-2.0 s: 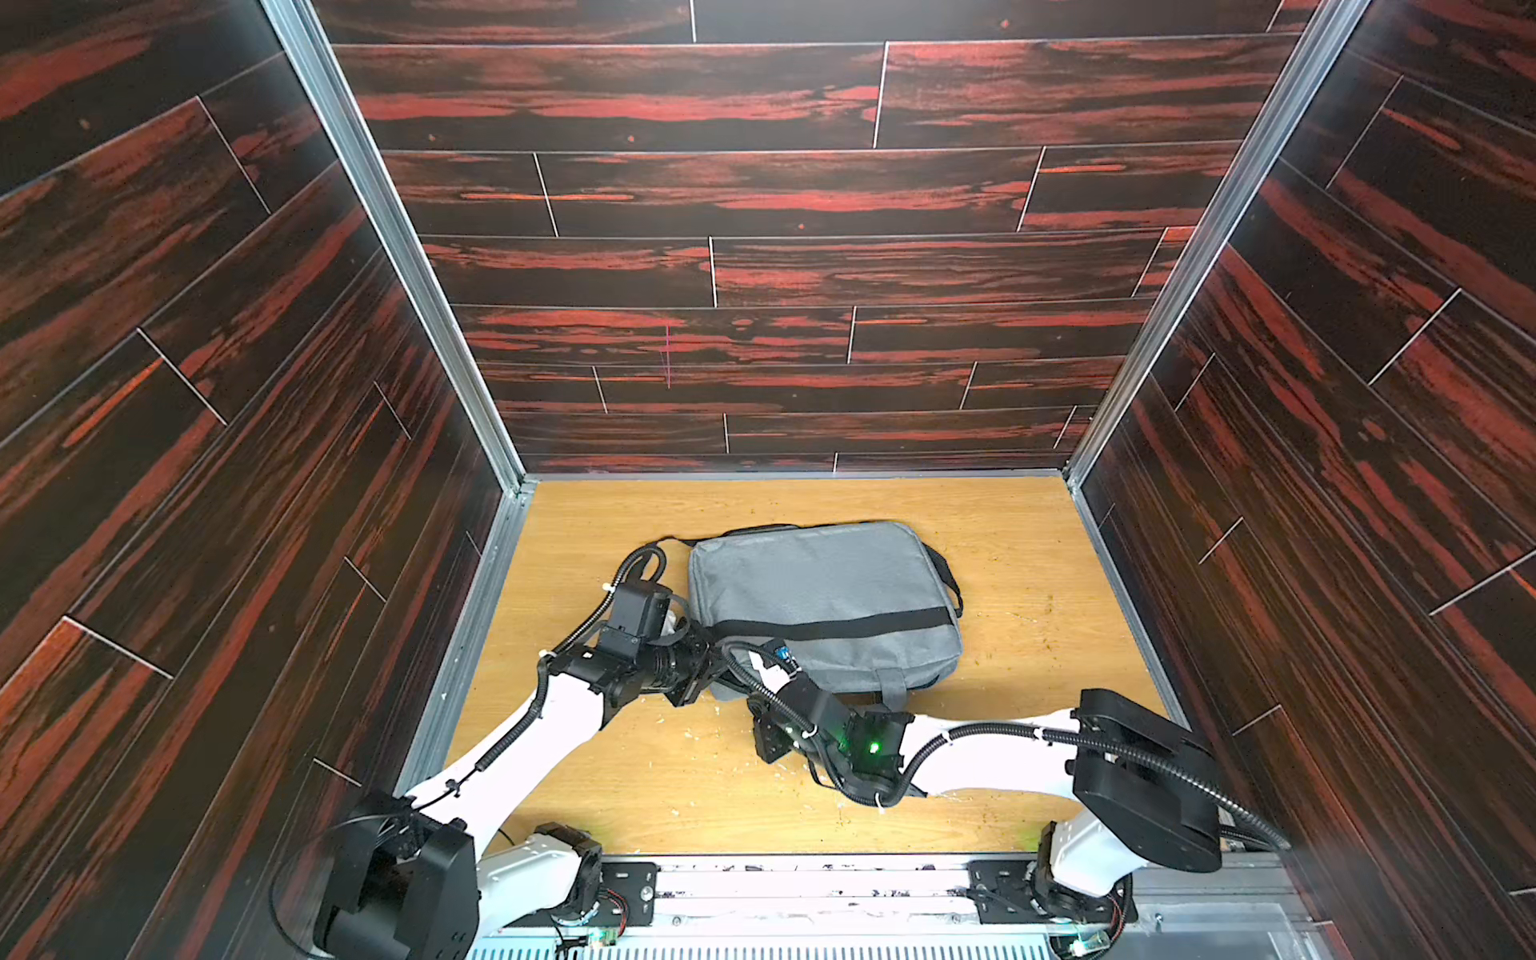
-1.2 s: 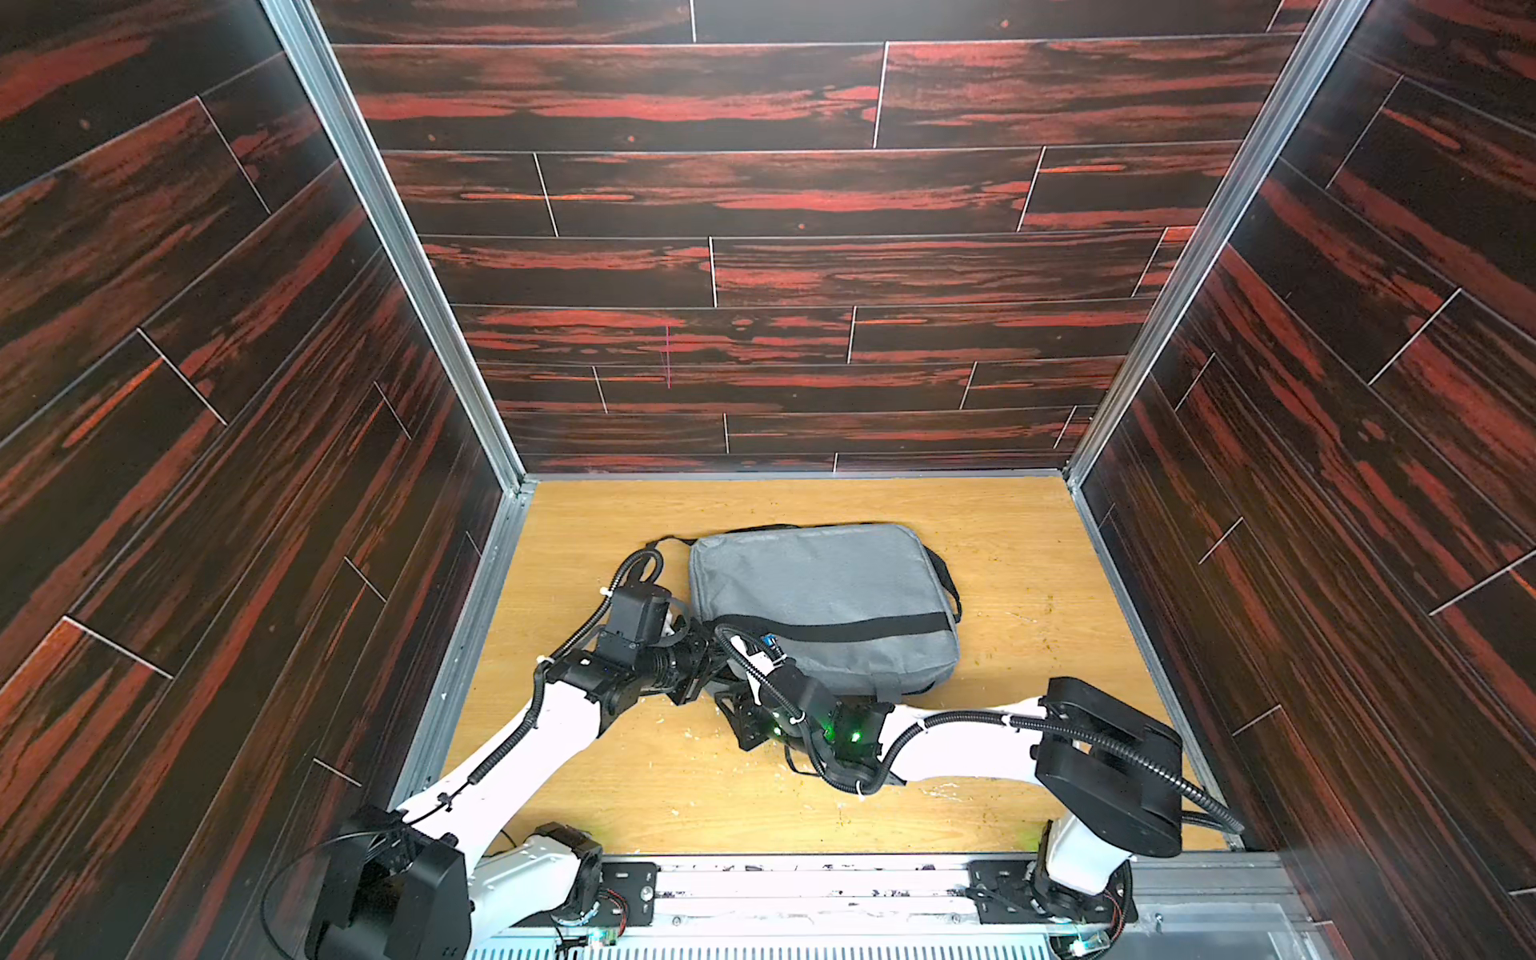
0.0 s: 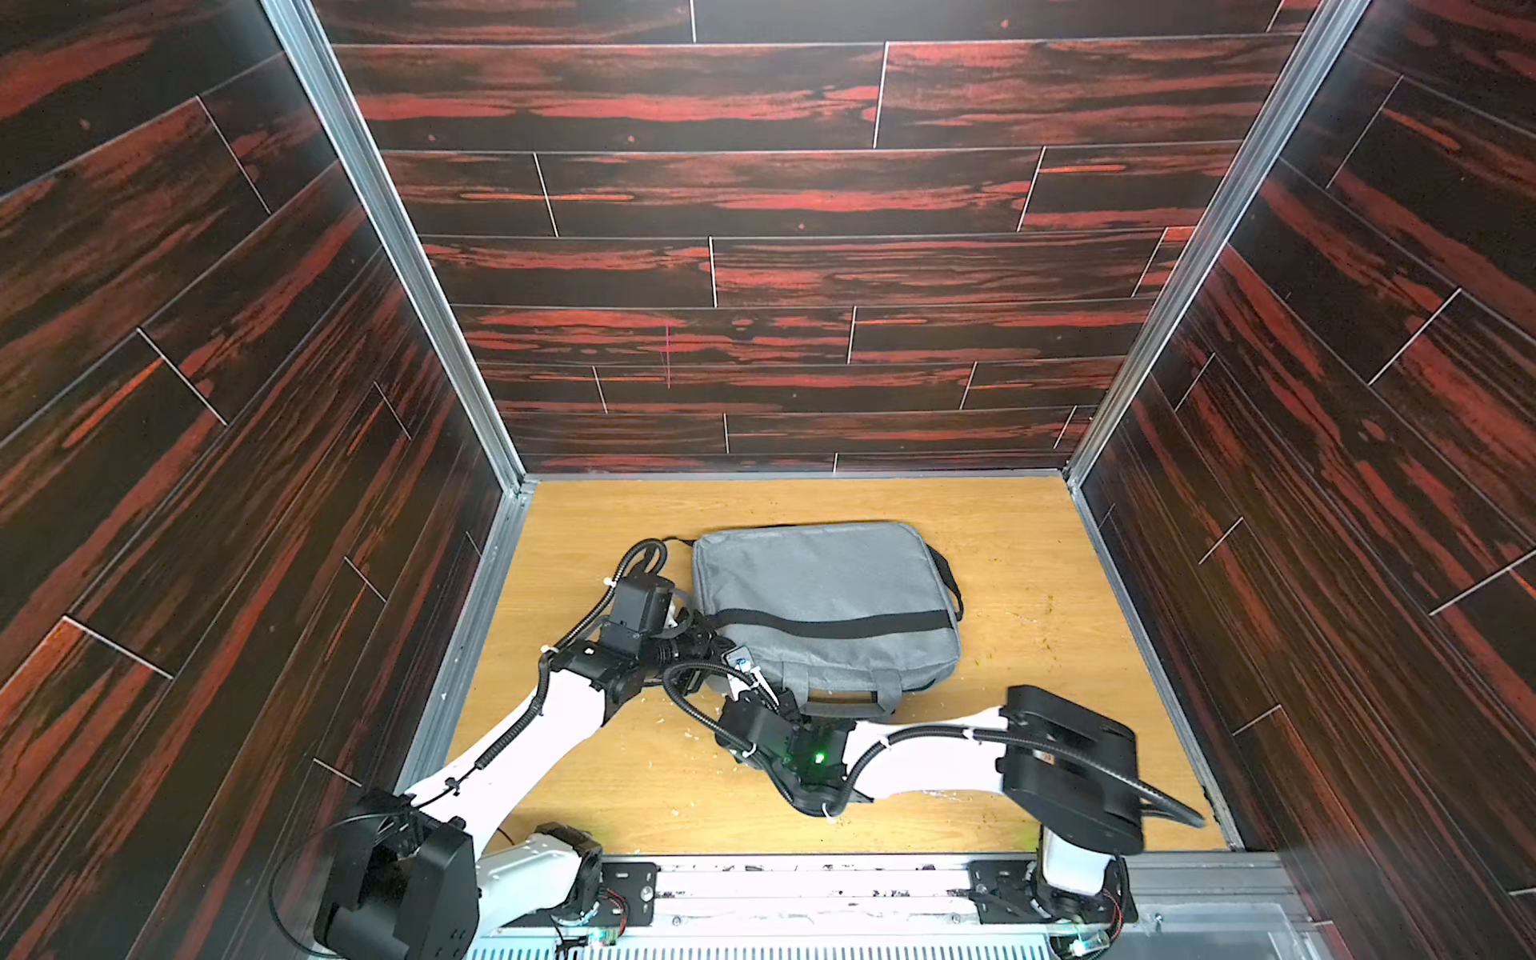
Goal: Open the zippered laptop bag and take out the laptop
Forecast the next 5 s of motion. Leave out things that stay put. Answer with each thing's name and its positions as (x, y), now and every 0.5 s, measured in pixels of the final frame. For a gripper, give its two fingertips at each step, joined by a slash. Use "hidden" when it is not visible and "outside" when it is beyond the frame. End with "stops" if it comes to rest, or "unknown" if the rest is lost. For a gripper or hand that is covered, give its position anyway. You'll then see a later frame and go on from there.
robot's right gripper: (729, 698)/(751, 686) (725, 680)/(744, 673) (742, 679)/(742, 679) (751, 689)/(751, 689) (761, 695)/(761, 695) (767, 698)/(767, 698) (796, 701)/(796, 701) (847, 703)/(848, 703) (929, 698)/(930, 698) (954, 689)/(955, 689) (935, 679)/(966, 688)

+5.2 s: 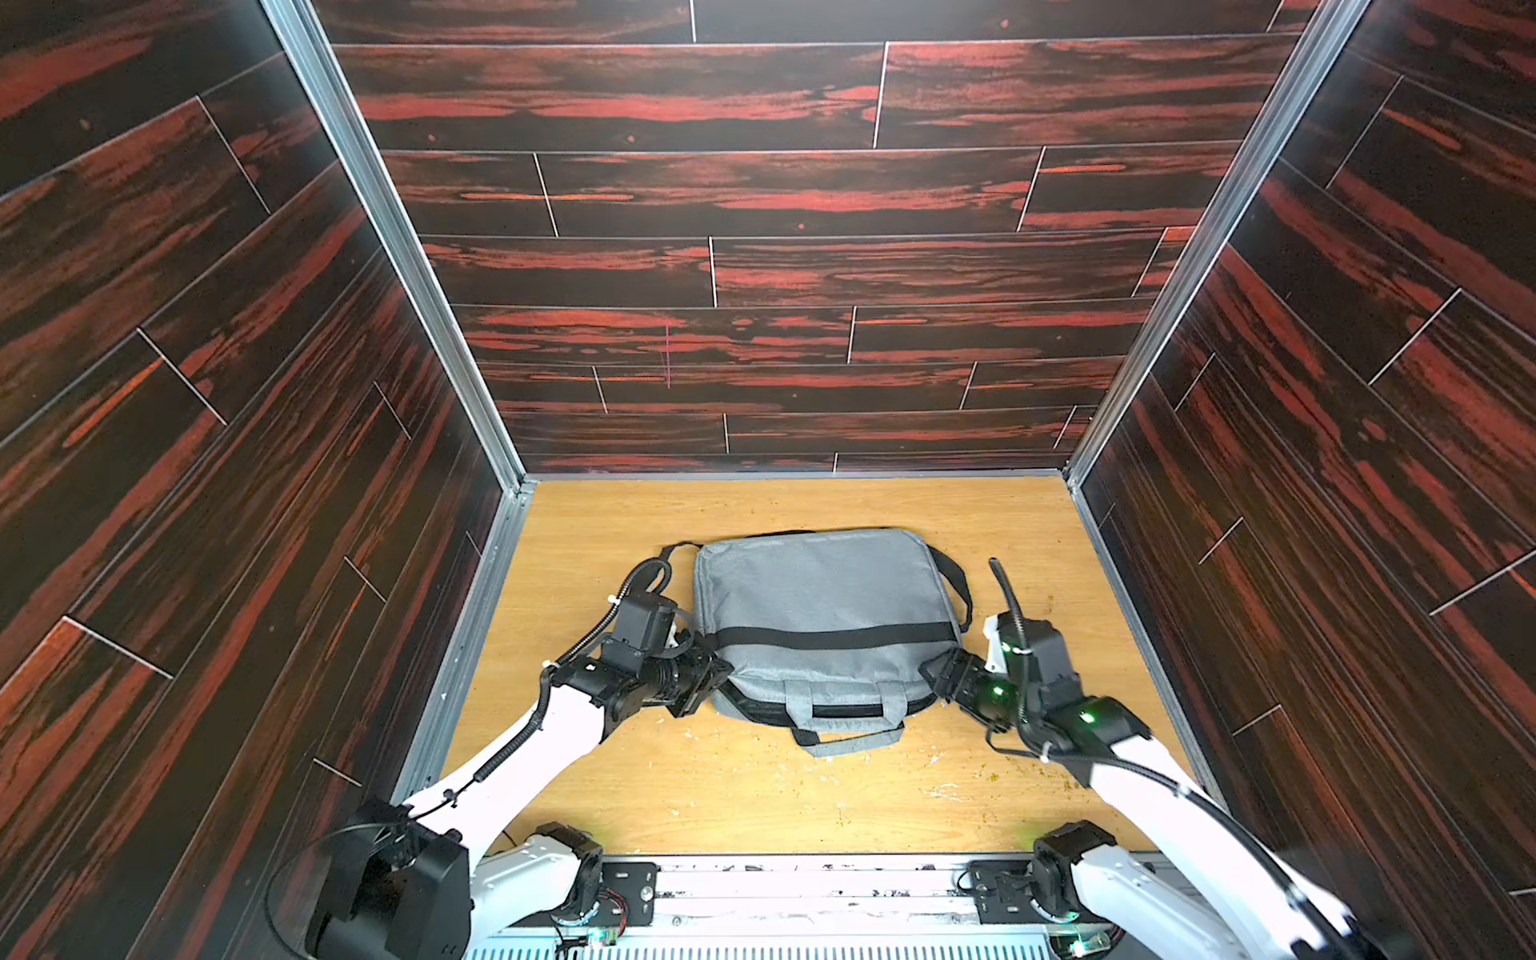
grey laptop bag: (826, 626) (786, 623) (746, 619) (682, 631) (658, 641) stops
robot's left gripper: (730, 669)/(731, 668) (729, 684)/(729, 682) (720, 710)/(721, 709) (727, 724)/(728, 722) (721, 736)/(728, 719) (695, 740)/(724, 691) (695, 640)/(748, 624) (721, 647)/(767, 651) (733, 640)/(762, 647) (748, 643)/(749, 643) (745, 612)/(746, 612)
robot's right gripper: (920, 668)/(953, 690) (910, 670)/(920, 680) (862, 604)/(863, 605) (776, 561)/(776, 562) (746, 553)/(753, 555) (760, 540)/(779, 544) (825, 528)/(850, 530) (889, 620)/(924, 627) (895, 646)/(927, 658) (892, 645)/(924, 657) (849, 643)/(874, 656)

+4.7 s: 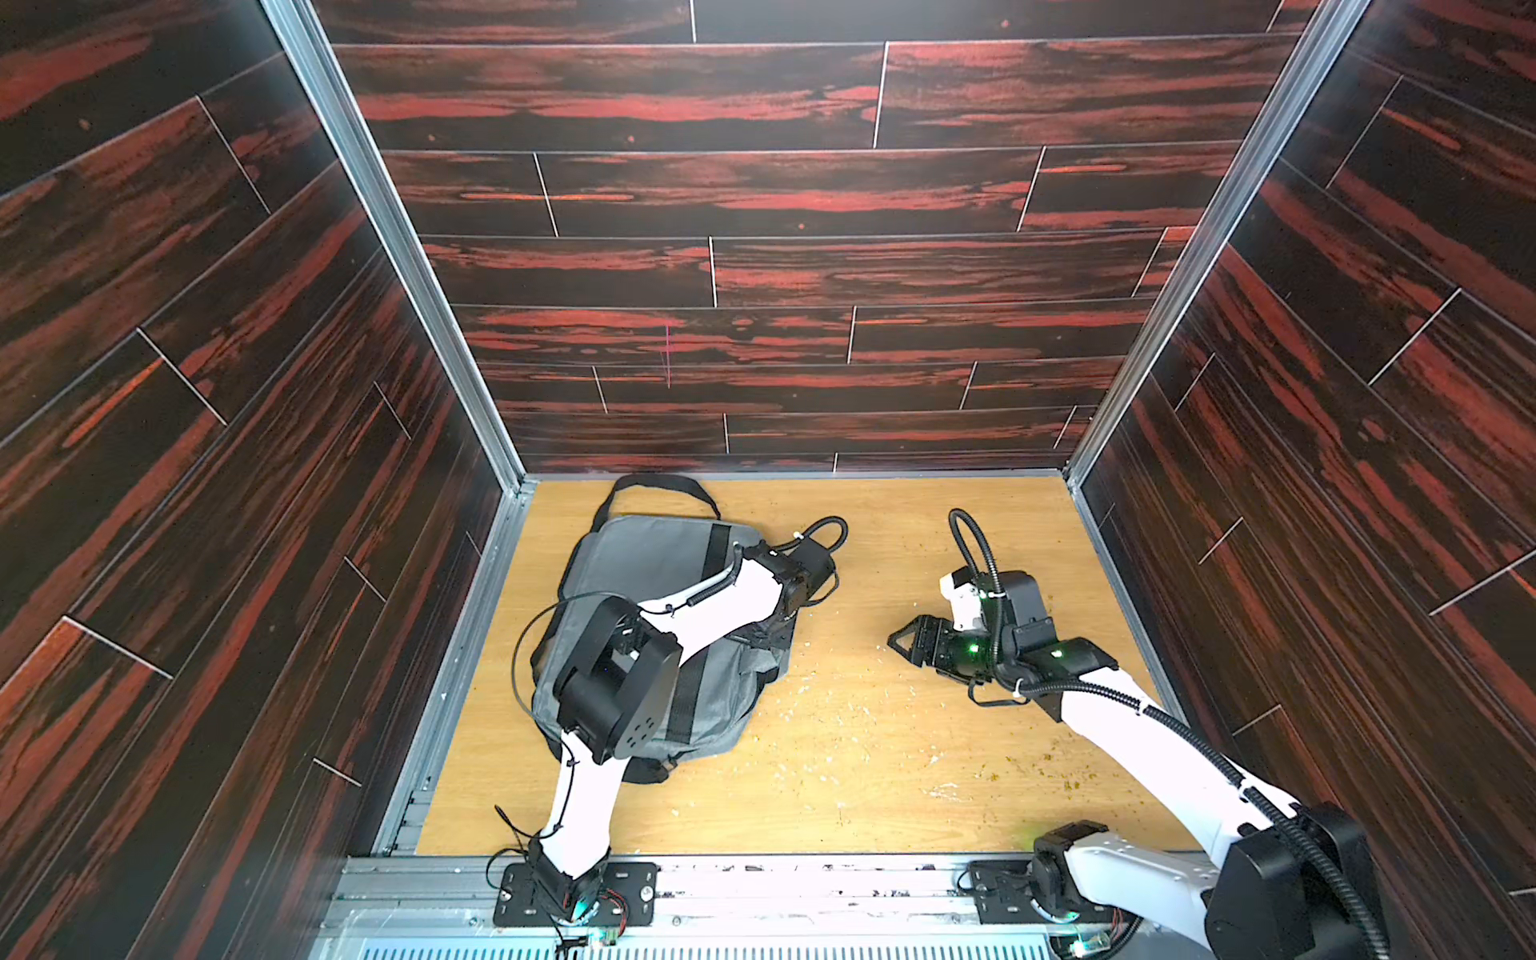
grey laptop bag: (660, 638) (658, 633) (655, 628) (653, 626) (649, 626) (644, 627) (637, 629) stops
silver laptop: hidden hidden hidden hidden hidden hidden hidden (788, 636) (832, 639) stops
robot's left gripper: (750, 635)/(751, 636) (736, 599)/(737, 599) (716, 576)/(717, 576) (716, 581)/(718, 581) (714, 582)/(715, 582) (704, 590)/(706, 590) (699, 589)/(700, 590) (693, 594)/(694, 594) (693, 597)/(694, 597) (712, 611)/(715, 611) (702, 622)/(734, 619)
robot's right gripper: (889, 641)/(919, 654) (816, 643)/(839, 657) (730, 628)/(747, 647) (680, 628)/(697, 648) (657, 618)/(670, 635) (679, 630)/(681, 633) (738, 641)/(741, 644) (828, 640)/(831, 643) (871, 641)/(872, 644) stops

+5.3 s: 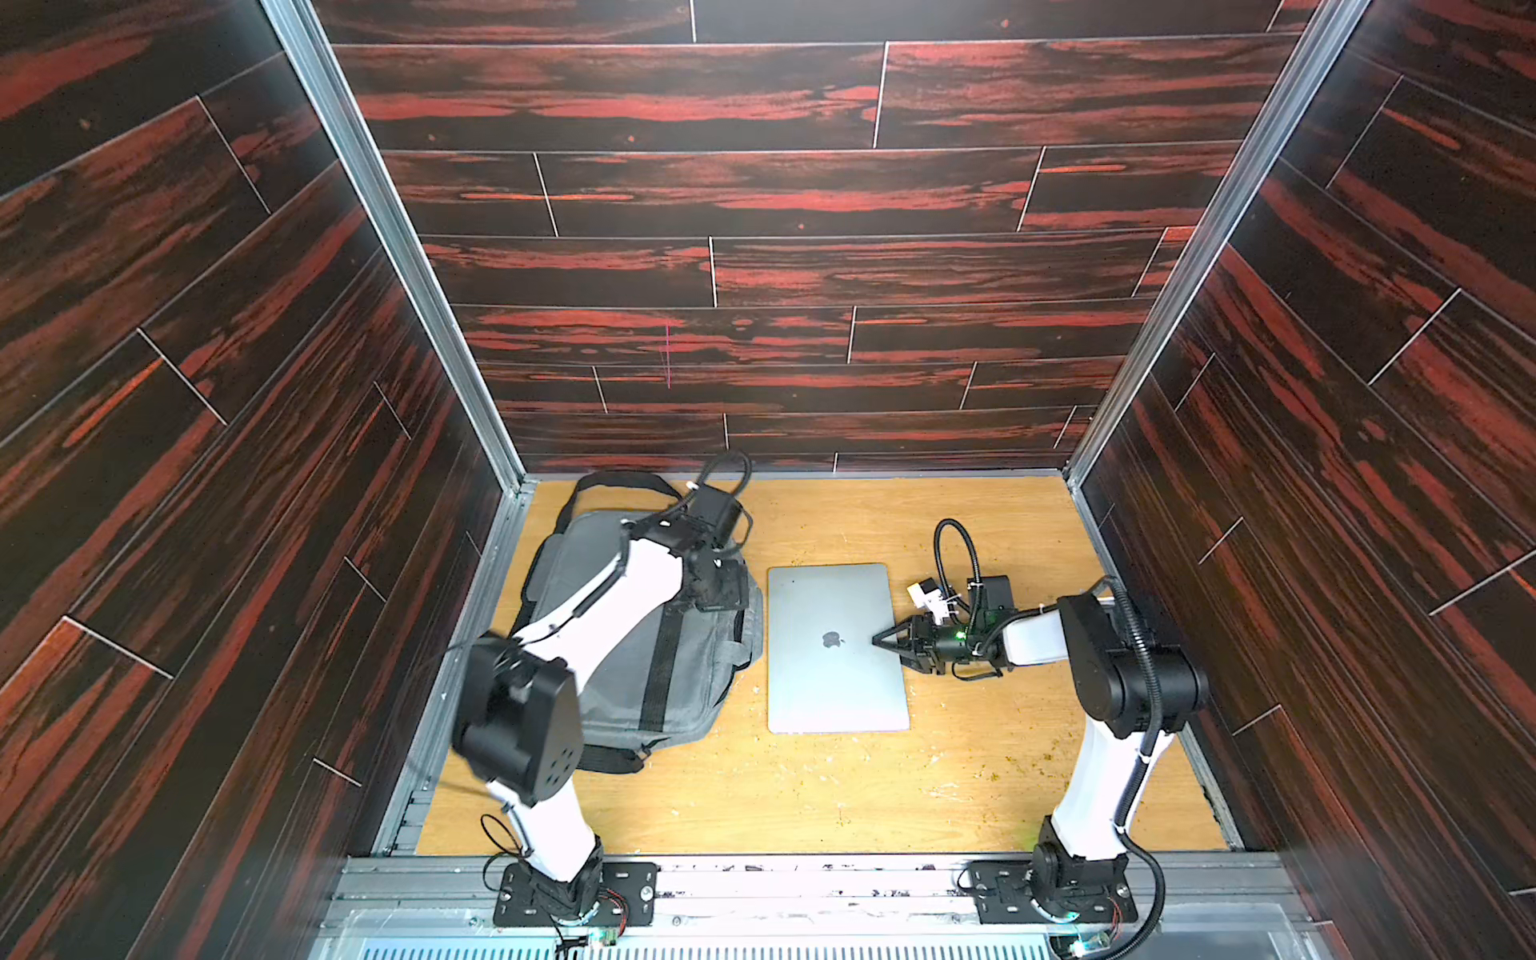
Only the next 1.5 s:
robot's left gripper: (692, 603)/(738, 599) (640, 583)/(700, 581) (562, 598)/(621, 588) (545, 611)/(602, 595)
robot's right gripper: (874, 640)/(880, 650) (899, 634)/(911, 646) (956, 576)/(990, 579) (980, 596)/(1034, 601)

